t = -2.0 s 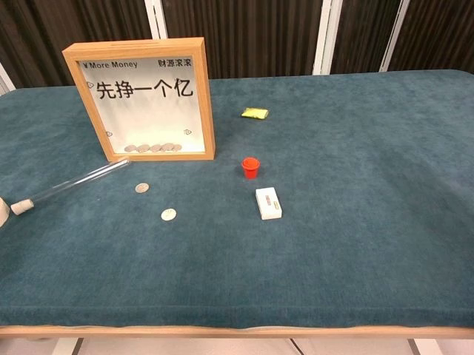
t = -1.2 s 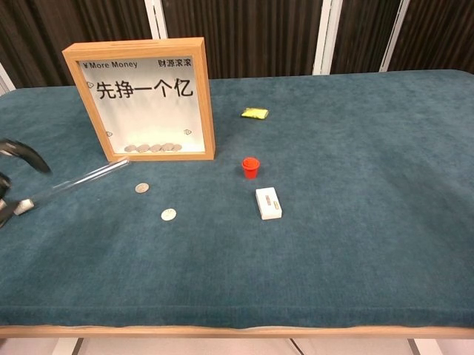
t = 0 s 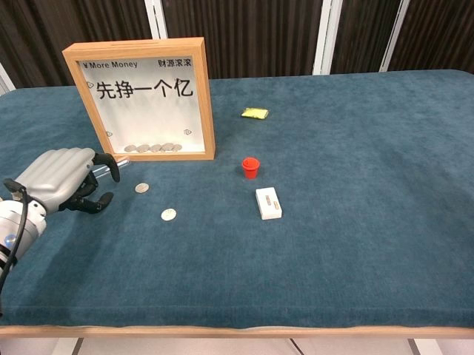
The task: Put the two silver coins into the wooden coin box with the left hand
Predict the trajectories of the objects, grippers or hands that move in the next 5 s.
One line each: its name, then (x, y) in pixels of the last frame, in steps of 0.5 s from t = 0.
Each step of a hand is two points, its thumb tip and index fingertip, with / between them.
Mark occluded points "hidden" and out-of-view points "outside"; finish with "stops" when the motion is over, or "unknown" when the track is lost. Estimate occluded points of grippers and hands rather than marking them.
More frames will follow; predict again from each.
silver coin: (142, 188) (142, 188) (142, 188) (142, 188) (142, 188) (142, 188) (142, 186) (134, 186) (133, 184) (136, 177) (123, 112)
left robot hand: (111, 194)/(118, 180) (133, 195)/(139, 183) (136, 195)/(142, 184) (138, 195)/(143, 186) (138, 194)/(143, 187) (139, 193)/(145, 187) (140, 193)/(147, 185) (136, 188)/(137, 184) (136, 186)/(136, 182) (138, 180)/(139, 175) (124, 115)/(128, 109)

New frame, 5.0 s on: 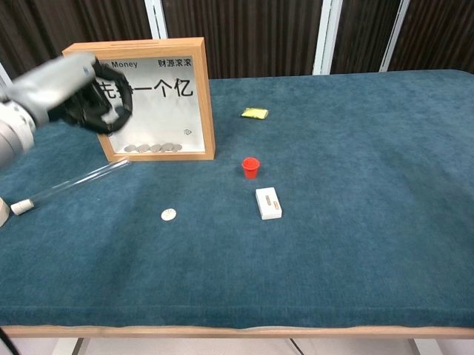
silver coin: (123, 112) (127, 24) (133, 20) (135, 31) (135, 35) (135, 37) (152, 99) (162, 145) stops
left robot hand: (124, 115)/(128, 109) (126, 31)/(131, 20) (130, 26)/(135, 15) (132, 37)/(138, 26) (133, 41)/(139, 30) (134, 43)/(139, 32) (134, 44)/(141, 37) (139, 28)/(143, 16) (116, 74)/(137, 46) (135, 206)/(152, 183) (153, 222)/(168, 200)

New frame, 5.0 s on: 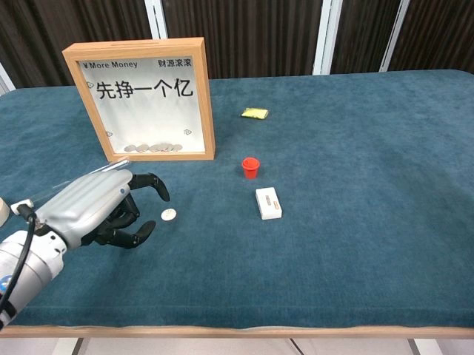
silver coin: (169, 214) (169, 214) (169, 214) (169, 214) (169, 214) (169, 213) (167, 213) (164, 216) (164, 214) (164, 212) (147, 171)
left robot hand: (153, 222)/(168, 200) (160, 223)/(172, 207) (166, 224)/(175, 211) (166, 223)/(175, 212) (164, 223)/(173, 213) (164, 221)/(173, 212) (162, 220)/(170, 212) (161, 218)/(166, 214) (161, 215)/(165, 211) (162, 214)/(164, 209) (143, 173)/(146, 168)

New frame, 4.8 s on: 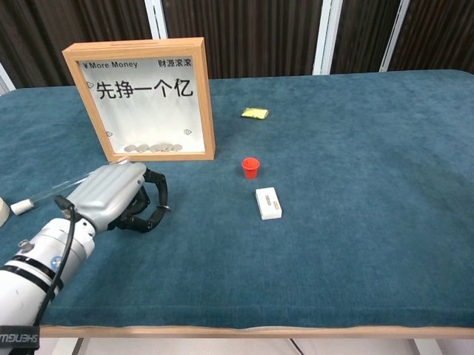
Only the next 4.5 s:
silver coin: (164, 208) (121, 116) (106, 35) (115, 8) (124, 18) (130, 30) (136, 38) (167, 122) (180, 146) (182, 147)
left robot hand: (161, 210)/(164, 206) (116, 118)/(119, 112) (101, 35)/(104, 30) (111, 9)/(113, 3) (121, 18)/(122, 12) (127, 30)/(127, 23) (133, 38)/(134, 32) (133, 40)/(141, 34) (94, 39)/(106, 35) outside

